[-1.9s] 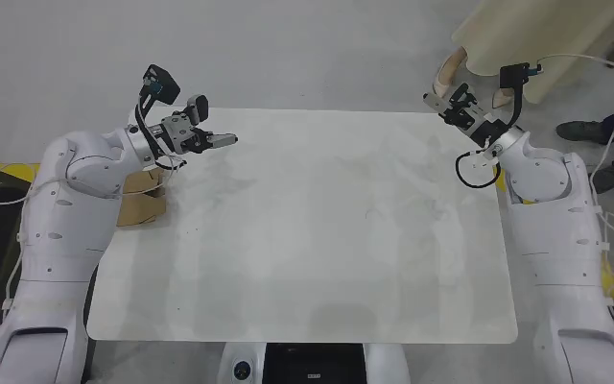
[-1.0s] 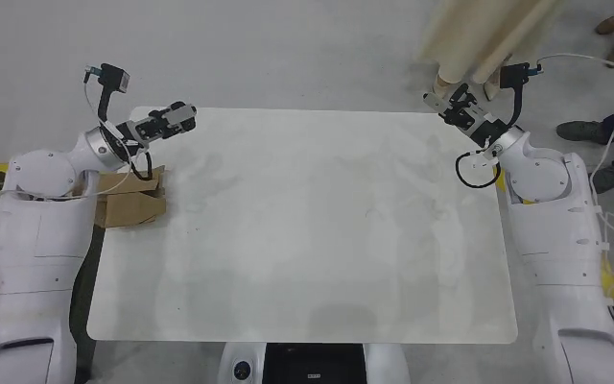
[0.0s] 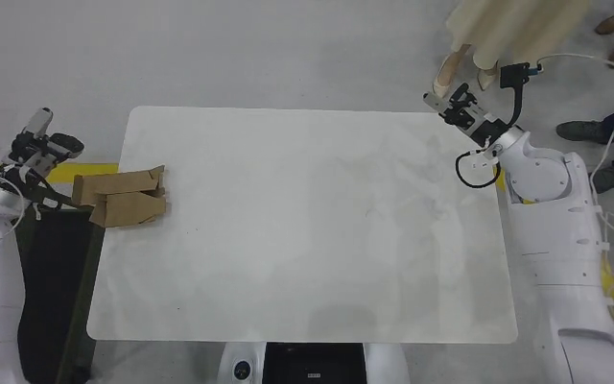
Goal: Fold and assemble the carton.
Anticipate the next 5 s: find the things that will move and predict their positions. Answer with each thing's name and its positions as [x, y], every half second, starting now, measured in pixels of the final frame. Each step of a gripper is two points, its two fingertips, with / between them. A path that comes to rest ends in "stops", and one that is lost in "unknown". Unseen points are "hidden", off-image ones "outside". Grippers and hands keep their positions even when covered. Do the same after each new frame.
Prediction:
brown cardboard carton: [123, 196] [123, 196] [123, 196] [123, 196] [117, 178] [112, 129] [163, 125] [207, 144] [234, 158] [255, 162] [272, 164]
robot's left gripper: [74, 140]/[44, 111] [30, 186]/outside [77, 212]/[53, 176] [93, 204]/[75, 171] [82, 177]/[82, 176] [56, 109]/[56, 109] [128, 73]/[128, 73] [203, 98]/[203, 98] [229, 104]/[229, 104] [269, 113]/[269, 113] [297, 111]/[297, 111]
robot's right gripper: [426, 97]/[451, 89] [426, 97]/[451, 89] [426, 97]/[451, 89] [426, 97]/[451, 89] [426, 97]/[451, 89] [426, 97]/[451, 89] [426, 97]/[451, 89] [424, 100]/[449, 93] [381, 121]/[385, 121] [349, 139]/[343, 137] [324, 159]/[317, 154]

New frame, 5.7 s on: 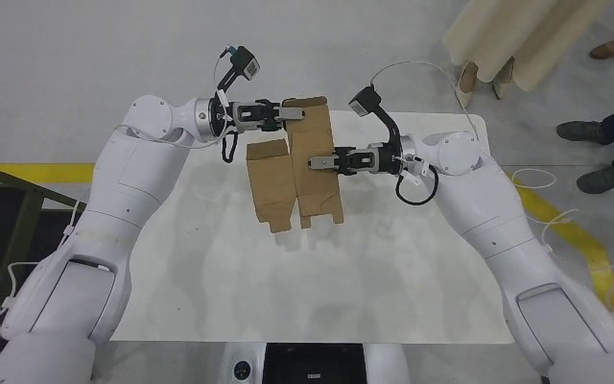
brown cardboard carton: [296, 166] [305, 152] [323, 113] [331, 89] [329, 90] [320, 104] [311, 137] [317, 174] [316, 177] [318, 160] [320, 144]
robot's left gripper: [305, 114]/[305, 114] [295, 96]/[288, 81] [273, 95]/[266, 74] [284, 112]/[281, 93] [291, 105]/[290, 100] [283, 106]/[283, 106] [266, 147]/[266, 146] [277, 167]/[277, 167] [274, 170]/[274, 170] [269, 153]/[265, 142] [269, 142]/[258, 112]
robot's right gripper: [309, 163]/[308, 163] [312, 160]/[312, 160] [340, 106]/[340, 106] [341, 89]/[341, 89] [340, 90]/[340, 90] [351, 84]/[347, 95] [379, 127]/[362, 140] [373, 161]/[356, 168] [355, 171]/[354, 171] [360, 165]/[360, 165] [358, 144]/[358, 144]

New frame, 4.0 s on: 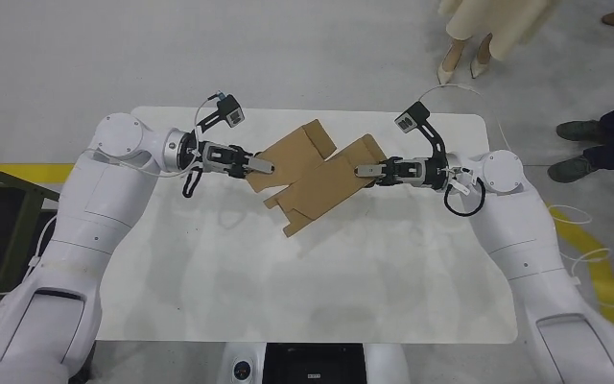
brown cardboard carton: [316, 177] [318, 160] [320, 144] [321, 141] [320, 142] [316, 139] [313, 136] [310, 135] [309, 135] [308, 134] [293, 130]
robot's left gripper: [274, 170]/[274, 170] [269, 153]/[265, 142] [269, 142]/[258, 112] [264, 135]/[246, 100] [255, 127]/[246, 101] [264, 132]/[255, 104] [265, 124]/[249, 90] [270, 123]/[258, 92] [272, 123]/[270, 111] [272, 124]/[271, 123] [270, 119]/[270, 119]
robot's right gripper: [355, 171]/[354, 171] [360, 165]/[360, 165] [358, 144]/[358, 144] [359, 145]/[359, 145] [355, 142]/[355, 142] [350, 139]/[350, 139] [348, 140]/[348, 140] [344, 140]/[344, 140] [342, 139]/[342, 139] [342, 140]/[342, 140] [364, 131]/[364, 137]

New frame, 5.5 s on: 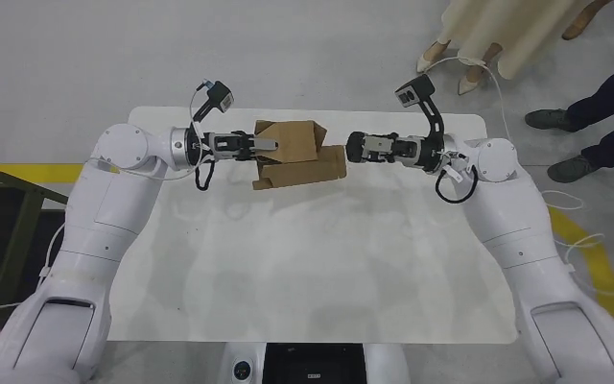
brown cardboard carton: [296, 155] [305, 161] [306, 164] [308, 166] [310, 171] [317, 168] [319, 166] [322, 163] [328, 166] stops
robot's left gripper: [278, 145]/[278, 145] [287, 153]/[287, 153] [288, 155]/[288, 155] [290, 157]/[290, 157] [295, 163]/[295, 163] [285, 150]/[283, 142] [276, 147]/[271, 135] [259, 141]/[256, 127] [259, 146]/[253, 132] [280, 151]/[266, 131] [294, 154]/[270, 127]
robot's right gripper: [368, 142]/[345, 145] [331, 150]/[325, 151] [330, 149]/[327, 150] [320, 157]/[316, 159] [317, 166]/[316, 167] [319, 163]/[319, 163] [320, 156]/[320, 156] [319, 156]/[319, 157] [328, 159]/[328, 160] [327, 162]/[327, 162] [321, 163]/[321, 163]

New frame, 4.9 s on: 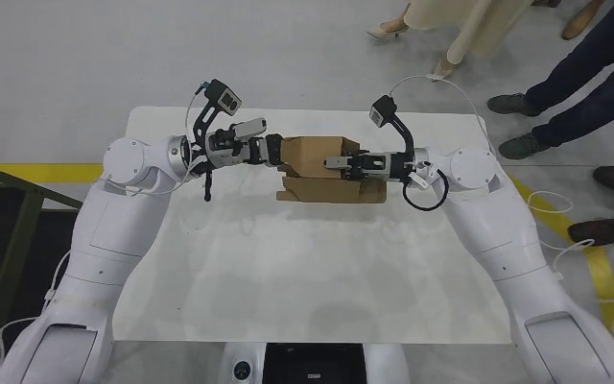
brown cardboard carton: [328, 170] [321, 173] [320, 173] [321, 172] [322, 171] [325, 154] [327, 140] [321, 136] [323, 139] [333, 152] [332, 166]
robot's left gripper: [286, 150]/[261, 123] [310, 160]/[294, 136] [290, 148]/[270, 121] [286, 146]/[269, 119] [285, 145]/[267, 119] [292, 156]/[276, 134] [302, 167]/[287, 145] [303, 169]/[288, 146] [302, 168]/[286, 144] [265, 150]/[252, 127] [264, 175]/[270, 161]
robot's right gripper: [324, 162]/[324, 162] [314, 167]/[314, 167] [325, 159]/[325, 159] [317, 173]/[317, 173] [321, 163]/[321, 163] [327, 139]/[327, 140] [325, 133]/[325, 133] [316, 141]/[316, 141] [317, 139]/[316, 140] [332, 156]/[332, 156] [333, 173]/[332, 173]

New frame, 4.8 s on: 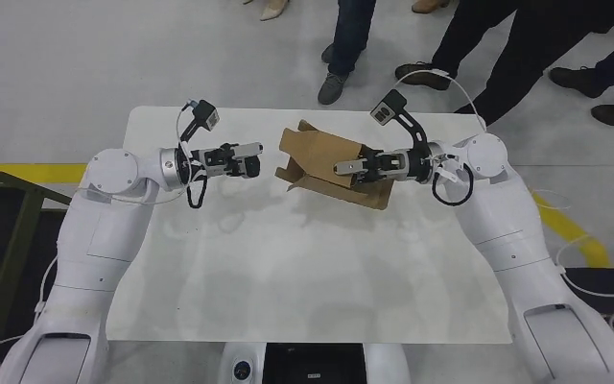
brown cardboard carton: [334, 166] [330, 167] [325, 171] [320, 173] [321, 170] [329, 159] [326, 163] [321, 170] [320, 181] [320, 193] [324, 186]
robot's left gripper: [258, 164]/[259, 147] [269, 183]/[278, 170] [280, 187]/[288, 176] [286, 188]/[296, 178] [287, 185]/[295, 174] [276, 195]/[288, 187] [277, 188]/[285, 178] [279, 190]/[288, 181] [269, 174]/[276, 161] [272, 170]/[280, 156] [278, 182]/[287, 169]
robot's right gripper: [334, 169]/[334, 169] [332, 173]/[331, 173] [326, 178]/[325, 178] [322, 180]/[321, 180] [323, 178]/[323, 178] [330, 159]/[329, 159] [323, 169]/[323, 170] [317, 179]/[316, 179] [322, 182]/[322, 182] [315, 203]/[314, 203] [318, 190]/[317, 190]

